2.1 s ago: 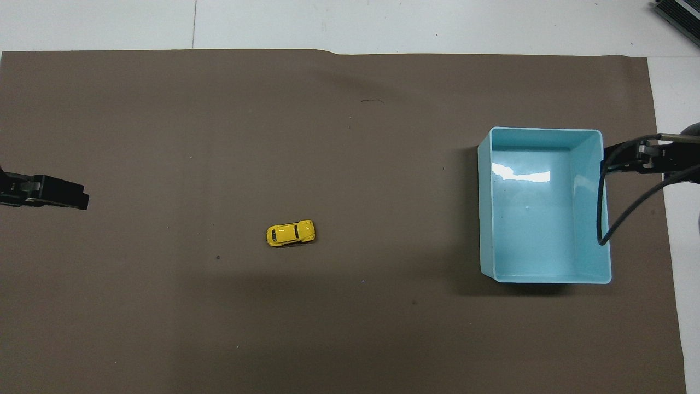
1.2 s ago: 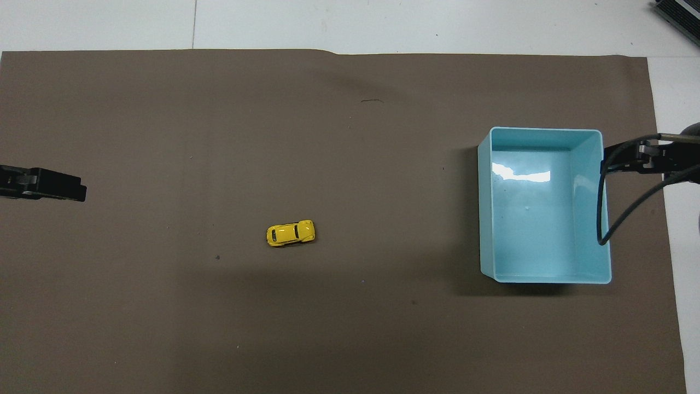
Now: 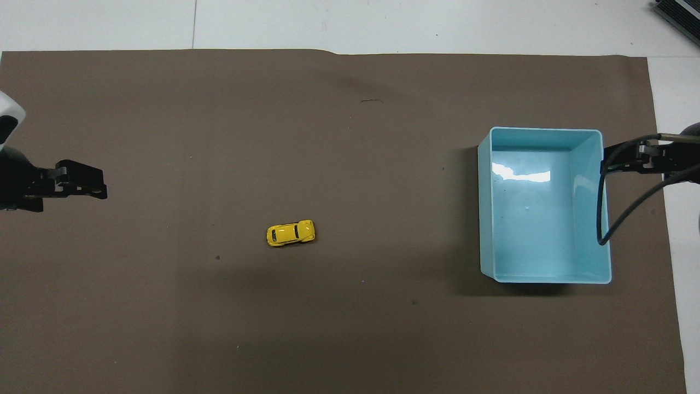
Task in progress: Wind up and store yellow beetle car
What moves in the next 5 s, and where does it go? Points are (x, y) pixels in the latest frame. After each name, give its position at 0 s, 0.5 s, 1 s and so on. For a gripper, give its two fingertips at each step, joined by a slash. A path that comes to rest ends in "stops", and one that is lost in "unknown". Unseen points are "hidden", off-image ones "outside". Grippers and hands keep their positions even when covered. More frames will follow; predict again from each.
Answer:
robot's left gripper: (100, 191)/(39, 204) (133, 186)/(83, 220) (159, 174)/(139, 225) (192, 171)/(193, 222) (248, 185)/(255, 232) (287, 204)/(297, 244) (282, 204)/(293, 243) (281, 202)/(293, 239) (285, 209)/(294, 236) (287, 216)/(291, 234) (262, 219)/(265, 236)

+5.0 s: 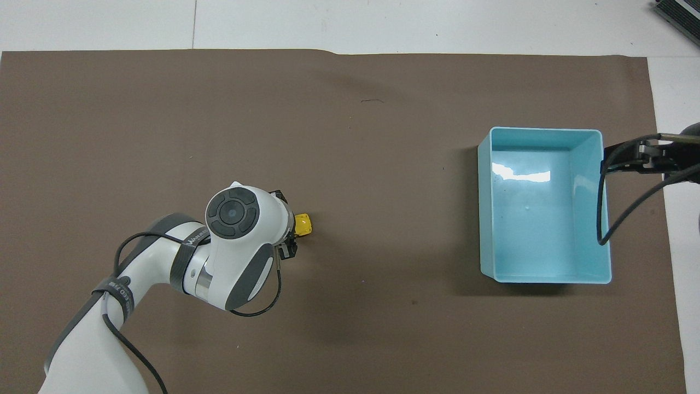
yellow beetle toy car: (288, 228) (234, 230) (227, 229) (230, 227) (283, 214) (448, 172) stops
robot's left gripper: (264, 219)/(267, 236) (232, 218)/(236, 235) (222, 215)/(226, 234) (208, 186)/(216, 224) (206, 169)/(214, 209) (203, 148)/(208, 192) (192, 123)/(188, 169) (188, 115)/(170, 159) (165, 126)/(126, 156) (151, 150)/(103, 156) (113, 158)/(58, 157)
robot's right gripper: (665, 176)/(605, 168) (665, 176)/(605, 168) (665, 176)/(605, 168) (665, 176)/(605, 168) (665, 176)/(605, 168) (664, 177)/(605, 168) (626, 181)/(573, 162) (563, 186)/(520, 155) (510, 185)/(483, 146) (480, 185)/(470, 144) (458, 185)/(453, 147)

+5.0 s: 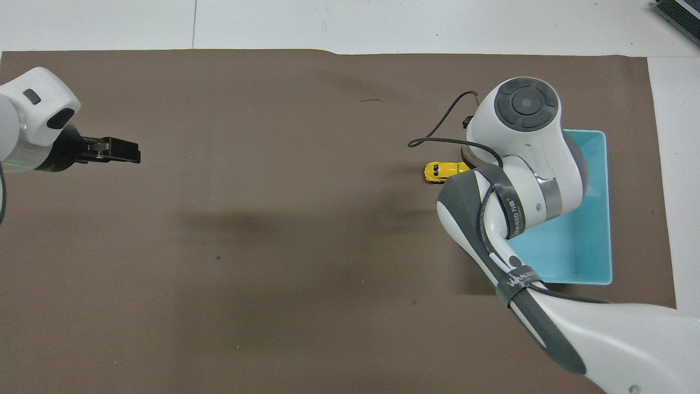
yellow beetle toy car: (448, 172) (448, 172) (448, 173) (440, 174) (436, 174) (450, 176) (485, 182) (530, 188) (555, 200) (549, 205) (553, 210)
robot's left gripper: (117, 158)/(62, 157) (85, 173)/(21, 169) (82, 183)/(16, 179) (82, 185)/(16, 180) (76, 185)/(11, 180) stops
robot's right gripper: (459, 185)/(455, 146) (457, 188)/(452, 151) (451, 181)/(448, 163) (441, 184)/(437, 166) (438, 182)/(434, 163) (456, 186)/(449, 165) (488, 188)/(474, 168) (542, 191)/(521, 176) (567, 198)/(543, 189) (559, 205)/(537, 202) (560, 214)/(540, 214)

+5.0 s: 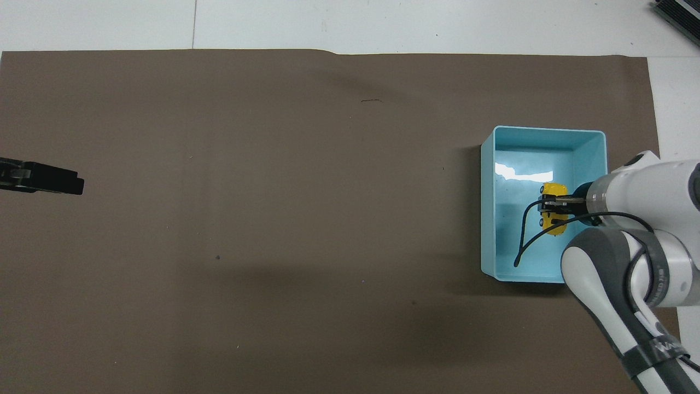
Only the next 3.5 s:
yellow beetle toy car: (555, 209) (537, 229) stops
robot's right gripper: (561, 213)/(540, 213) (547, 227)/(528, 228) (557, 227)/(520, 228) (583, 203)/(541, 203) (626, 195)/(578, 190) (680, 197)/(621, 189) outside/(646, 197) outside/(646, 191)

